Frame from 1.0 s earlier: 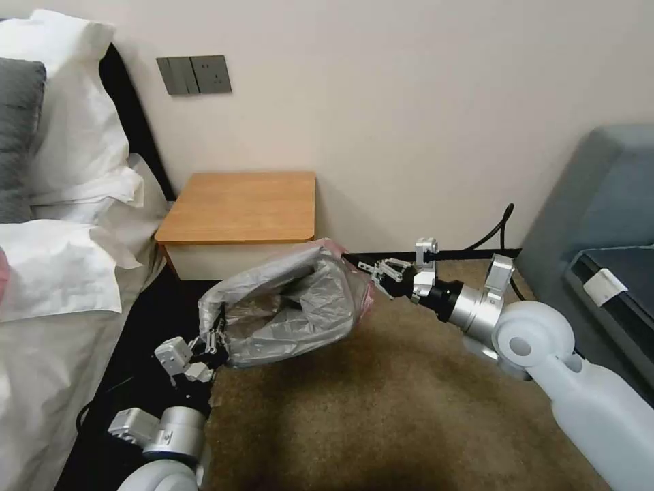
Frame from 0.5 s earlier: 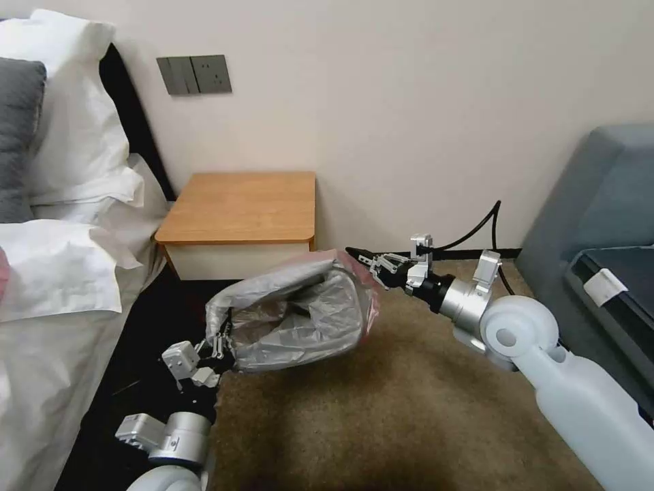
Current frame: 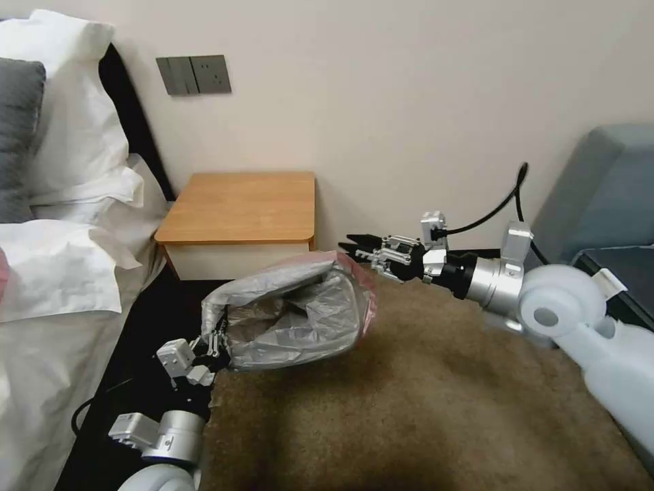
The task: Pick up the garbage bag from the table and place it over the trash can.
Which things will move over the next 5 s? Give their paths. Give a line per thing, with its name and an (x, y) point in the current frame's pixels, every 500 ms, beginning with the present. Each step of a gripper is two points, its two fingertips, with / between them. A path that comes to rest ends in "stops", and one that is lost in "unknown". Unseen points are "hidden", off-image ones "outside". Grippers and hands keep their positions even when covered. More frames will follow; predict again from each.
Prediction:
translucent garbage bag: (289, 311) (289, 312) (290, 312) (292, 311) (293, 314) (287, 311) (279, 310) (272, 314) stops
rectangular trash can: (286, 315) (285, 316) (286, 316) (288, 317) (291, 319) (284, 314) (277, 312) (271, 316) stops
robot's left gripper: (222, 307)/(224, 306) (222, 307)/(224, 307) (221, 307)/(224, 307) (223, 308)/(225, 307) (228, 309)/(230, 309) (222, 305)/(224, 304) (215, 306)/(217, 306) (208, 310)/(210, 310) (203, 304)/(206, 303) (203, 297)/(206, 296) (206, 294)/(209, 294)
robot's right gripper: (350, 238)/(341, 247) (348, 246)/(329, 267) (337, 254)/(326, 266) (332, 254)/(332, 254) (330, 256)/(330, 256) (335, 257)/(334, 258) (364, 228)/(348, 238) (224, 265)/(208, 308) (231, 316)/(231, 317) (240, 316)/(240, 316) (259, 310)/(259, 310)

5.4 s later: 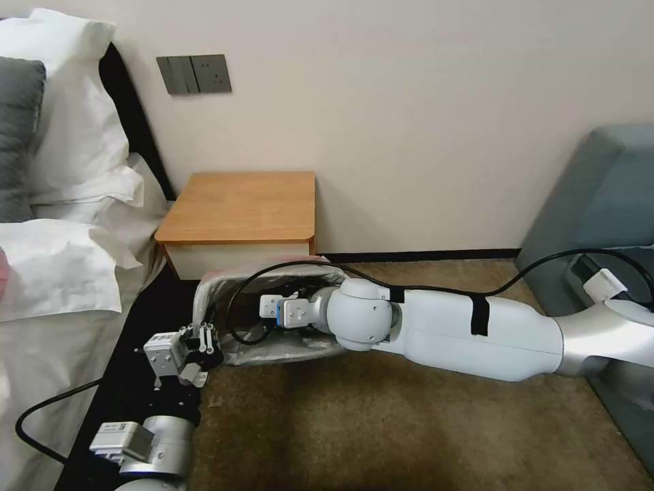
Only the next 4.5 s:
translucent garbage bag: (273, 312) (270, 316) (280, 334) (301, 368) (309, 395) (316, 412) (312, 413) (305, 411) stops
rectangular trash can: (273, 314) (270, 318) (279, 336) (299, 370) (307, 398) (315, 415) (311, 416) (304, 415) stops
robot's left gripper: (209, 295)/(212, 295) (204, 300)/(207, 300) (217, 324)/(220, 323) (244, 362)/(246, 362) (247, 378)/(249, 377) (258, 400)/(260, 399) (243, 401)/(269, 393) (211, 385)/(259, 372) (157, 324)/(218, 319) (117, 355)/(183, 350)
robot's right gripper: (269, 302)/(269, 303) (255, 308)/(255, 308) (288, 276)/(285, 280) (438, 249)/(401, 262) (451, 287)/(392, 301) (448, 293)/(389, 307) (456, 286)/(395, 299) (451, 286)/(391, 299) (475, 314)/(418, 319) (506, 340)/(445, 339)

